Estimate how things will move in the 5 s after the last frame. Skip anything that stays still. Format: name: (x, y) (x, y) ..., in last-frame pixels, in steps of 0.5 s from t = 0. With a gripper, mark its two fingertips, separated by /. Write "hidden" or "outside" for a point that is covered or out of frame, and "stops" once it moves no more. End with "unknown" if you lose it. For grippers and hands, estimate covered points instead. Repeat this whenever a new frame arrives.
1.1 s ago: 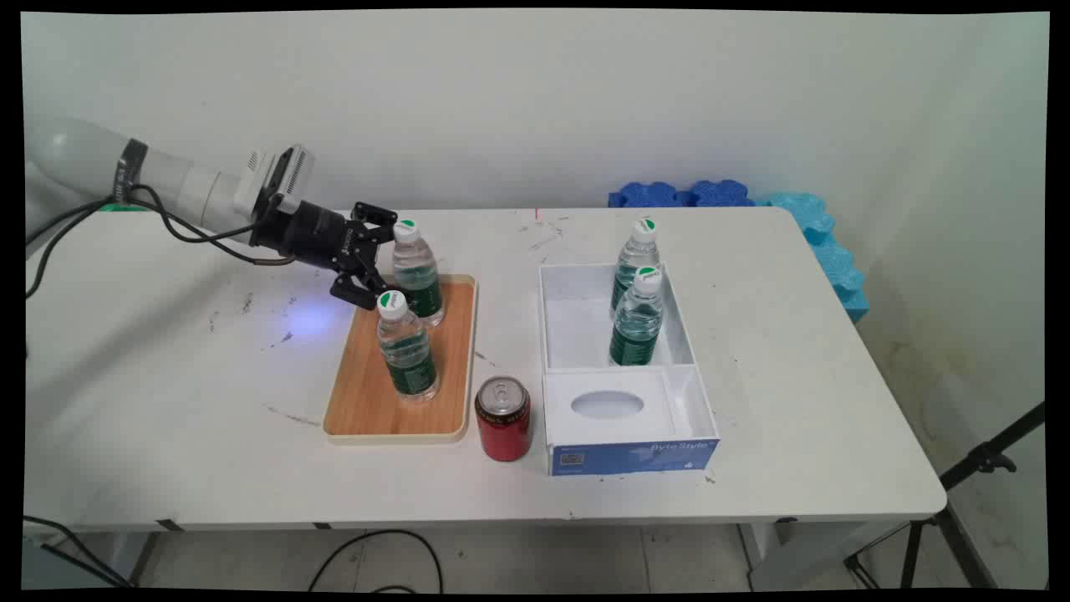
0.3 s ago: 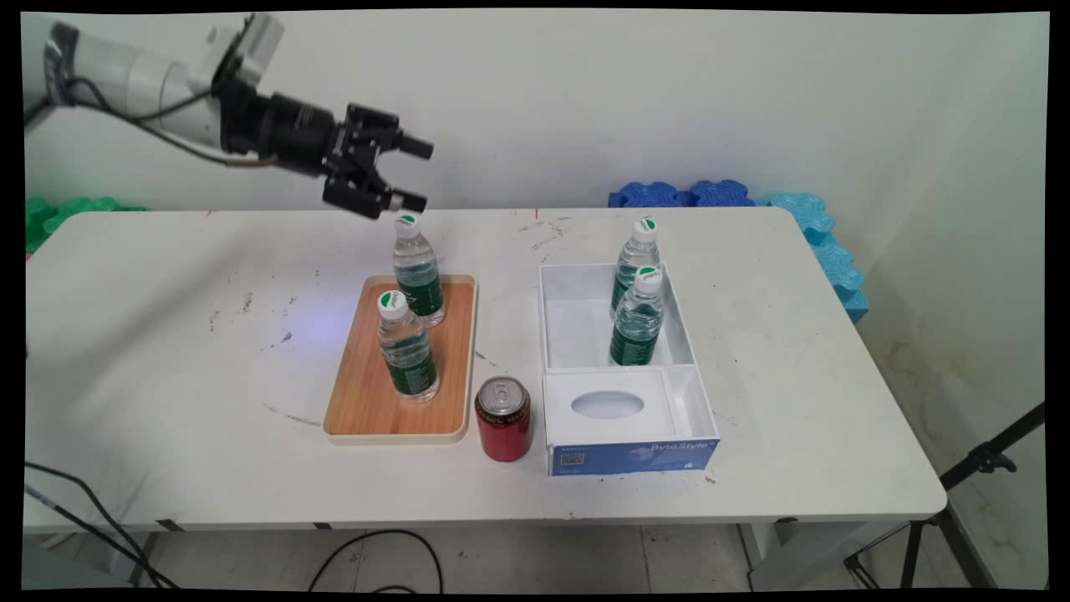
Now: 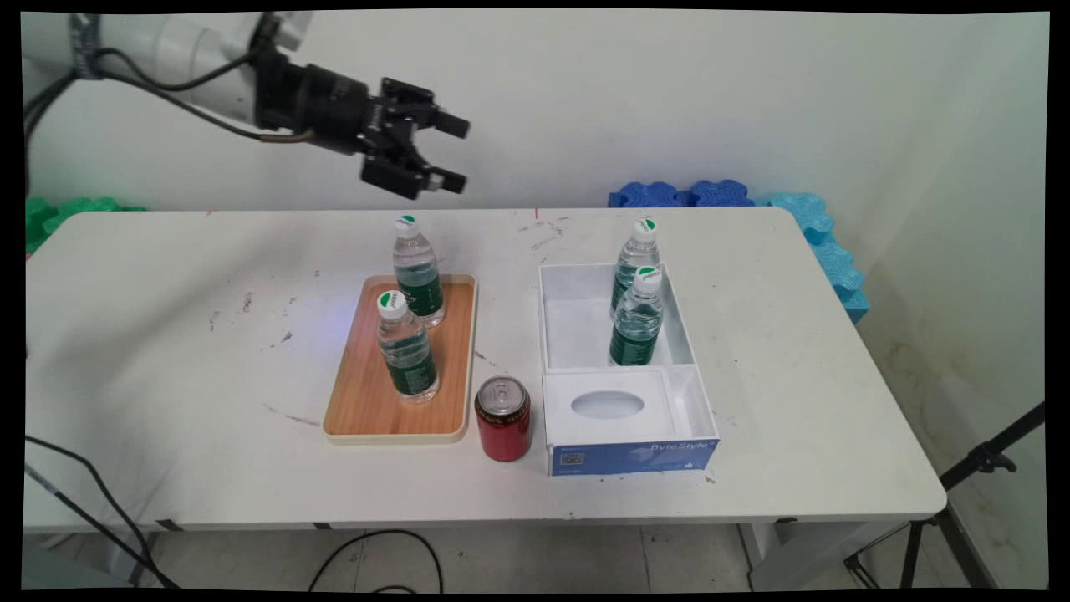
clear water bottle with green label: (635, 273) (635, 273) (635, 273) (635, 273) (638, 269) (626, 241) (565, 195) (460, 185) (374, 217) (347, 251) (352, 283)
black two-finger gripper: (466, 129)/(463, 184) (549, 164)/(552, 218) (602, 197)/(610, 247) (625, 217)/(635, 265) (639, 230)/(650, 266) (630, 208)/(640, 237) (566, 155)/(573, 186) (457, 138)/(458, 175) (371, 168)/(367, 210) (348, 204)/(341, 247) (356, 238)/(348, 279)

